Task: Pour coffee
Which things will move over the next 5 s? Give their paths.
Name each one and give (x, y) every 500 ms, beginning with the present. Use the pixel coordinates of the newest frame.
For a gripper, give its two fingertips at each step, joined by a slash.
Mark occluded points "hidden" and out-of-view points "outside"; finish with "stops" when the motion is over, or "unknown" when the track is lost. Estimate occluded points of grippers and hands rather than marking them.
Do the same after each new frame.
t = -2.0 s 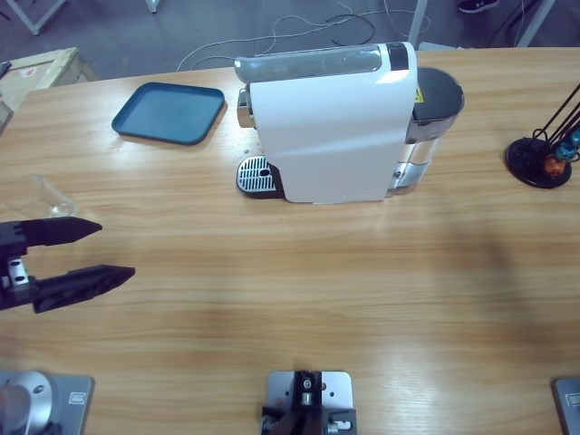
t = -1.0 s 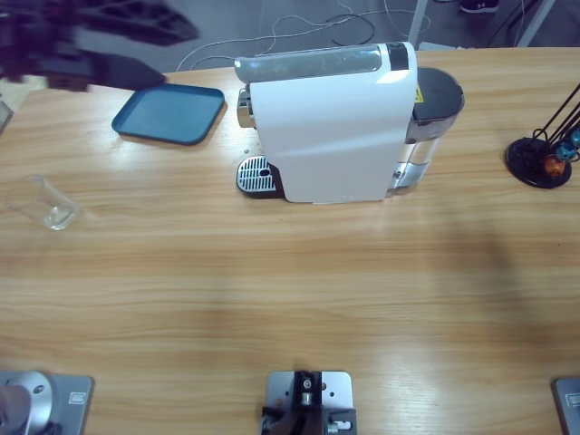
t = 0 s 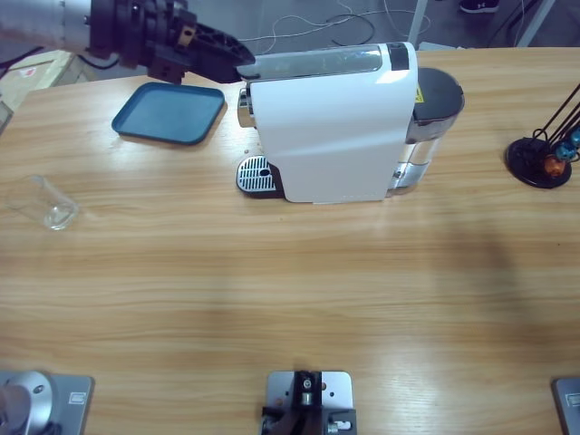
silver coffee machine lid: (309, 63) (331, 48) (353, 34) (375, 20) stops
left gripper: (256, 61)/(258, 76) (194, 93)/(211, 116) (133, 125)/(165, 156) (72, 157)/(118, 197) (70, 148)/(123, 193) (79, 143)/(131, 189) (80, 142)/(132, 187) (80, 141)/(132, 186) (80, 141)/(133, 186) (88, 146)/(140, 190) (91, 148)/(143, 191)

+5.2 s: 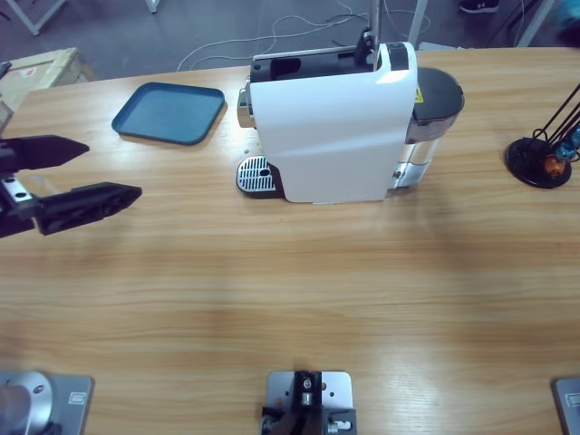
silver coffee machine lid: (375, 20) (375, 20) (375, 20) (375, 20) (375, 20) (375, 20) (375, 20) (373, 20) (345, 23) (310, 44) (306, 58)
blue coffee capsule: (571, 14) (290, 7) (276, 38) (277, 51) (276, 59) hidden hidden hidden hidden hidden hidden
left gripper: (90, 148)/(142, 190) (73, 148)/(126, 189) (73, 151)/(125, 192) (76, 161)/(129, 202) (78, 165)/(130, 206) (79, 163)/(130, 204) (75, 154)/(128, 194) (72, 148)/(125, 189) stops
right gripper: (569, 3)/(564, 36) (300, 0)/(300, 24) (285, 33)/(279, 60) (285, 44)/(278, 69) (285, 50)/(278, 76) (288, 31)/(269, 84) (419, 21)/(400, 80) outside outside (222, 5)/(233, 57) (235, 40)/(250, 73)

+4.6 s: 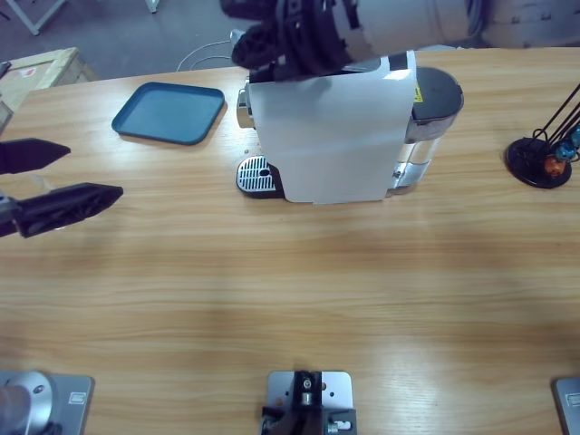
silver coffee machine lid: (304, 49) (307, 61) (377, 20) (369, 20) (334, 24) (318, 49) (308, 63) stops
left gripper: (71, 150)/(123, 190) (70, 150)/(122, 190) (69, 146)/(122, 187) (67, 142)/(120, 182) (70, 145)/(123, 185) (61, 140)/(116, 177) (33, 144)/(90, 173) (0, 171)/(51, 185) (1, 195)/(48, 200) (5, 189)/(58, 194) (16, 183)/(63, 189)
right gripper: (222, 5)/(233, 57) (238, 49)/(255, 77) outside outside outside outside (360, 56)/(353, 95) (549, 110)/(499, 156) (568, 147)/(522, 191) (578, 155)/(543, 198) (578, 156)/(543, 199)

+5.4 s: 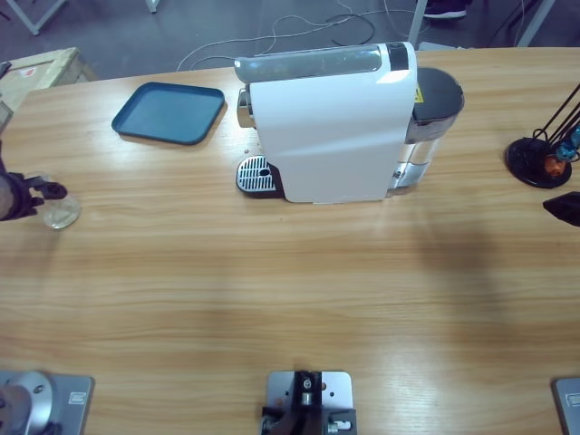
clear glass cup: (46, 199) (132, 163) (222, 137) (240, 154) (245, 156) (246, 161) stops
left gripper: (25, 186)/(67, 192) (121, 140)/(155, 175) (220, 112)/(237, 155) (241, 129)/(254, 170) (246, 131)/(260, 170) (214, 123)/(235, 167) (151, 129)/(188, 159) (138, 139)/(178, 168) (139, 150)/(178, 181) (140, 155)/(178, 186) (141, 158)/(179, 188)
right gripper: (578, 160)/(543, 204) (578, 147)/(549, 188) (578, 142)/(574, 183) (578, 142)/(574, 182) (578, 141)/(575, 182) outside outside outside (393, 17)/(391, 23) (394, 26)/(392, 31) (395, 36)/(392, 42)

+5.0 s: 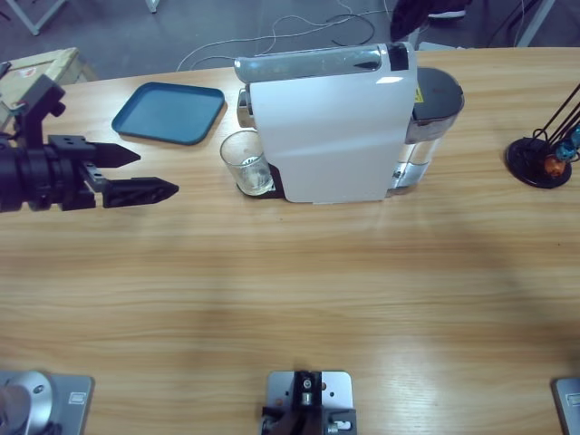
left gripper: (141, 158)/(179, 188) (144, 160)/(182, 191) (147, 162)/(185, 194) (150, 163)/(188, 196) (150, 163)/(188, 196) (150, 162)/(188, 195) (151, 158)/(188, 191) (154, 149)/(192, 184) (158, 150)/(195, 189) (160, 152)/(196, 192) (160, 154)/(197, 194)
right gripper: (395, 36)/(392, 42) (393, 30)/(391, 36) (388, 25)/(386, 31) (373, 26)/(370, 32) (372, 34)/(369, 39) (383, 39)/(380, 45) (457, 73)/(451, 82) (570, 159)/(520, 199) (578, 159)/(519, 203) stops

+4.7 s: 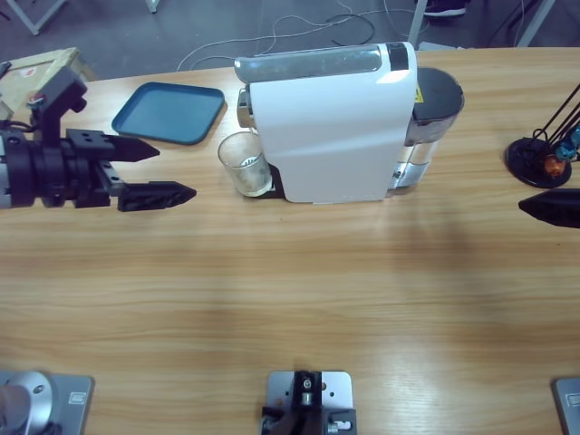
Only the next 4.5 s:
clear glass cup: (245, 163) (244, 164) (244, 164) (244, 164) (244, 164) (244, 164) (244, 164) (244, 165) (197, 128) (120, 66)
left gripper: (160, 152)/(197, 192) (160, 156)/(197, 196) (160, 156)/(197, 196) (160, 158)/(197, 198) (174, 151)/(207, 199) (207, 138)/(240, 181) (231, 133)/(263, 172) (240, 140)/(267, 173) (194, 108)/(219, 130) (113, 48)/(140, 57)
right gripper: (578, 159)/(518, 205) (576, 160)/(517, 207) (576, 161)/(517, 208) (575, 164)/(517, 211) (569, 169)/(512, 215) (550, 173)/(493, 219) (538, 178)/(480, 223) (535, 179)/(476, 224) (528, 173)/(469, 219) (517, 163)/(459, 208)

